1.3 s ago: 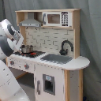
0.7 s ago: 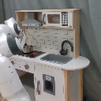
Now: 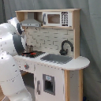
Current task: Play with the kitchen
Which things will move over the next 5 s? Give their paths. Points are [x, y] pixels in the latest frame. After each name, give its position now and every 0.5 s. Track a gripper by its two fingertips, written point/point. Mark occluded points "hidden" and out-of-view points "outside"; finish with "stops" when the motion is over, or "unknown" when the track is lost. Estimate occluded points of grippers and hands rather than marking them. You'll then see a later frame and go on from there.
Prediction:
gripper: [26, 46]/[25, 51] [25, 47]/[24, 52] [26, 46]/[25, 51] [26, 46]/[25, 51] [26, 47]/[25, 52] [26, 47]/[25, 52] [26, 47]/[25, 51] [26, 47]/[25, 51] [26, 48]/[24, 52] [26, 50]/[24, 53] [25, 52]/[25, 52]

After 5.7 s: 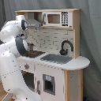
small silver metal pot: [29, 47] [33, 46] [36, 47] [39, 49] [40, 51] [41, 52] hidden hidden hidden hidden [56, 55]
gripper: [26, 48]/[26, 48] [30, 47]/[30, 47] [34, 47]/[34, 47] [36, 49]/[36, 49] [37, 51]/[37, 51] [38, 53]/[38, 53] [40, 54]/[40, 54] [42, 55]/[42, 55] [45, 56]/[45, 56] [49, 57]/[49, 57] [52, 58]/[52, 58]

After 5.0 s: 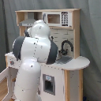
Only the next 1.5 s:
small silver metal pot: [56, 55] [57, 56] [56, 57] [55, 58]
gripper: [52, 58]/[52, 58] [53, 59]/[53, 59] [51, 60]/[51, 60] [50, 60]/[50, 60]

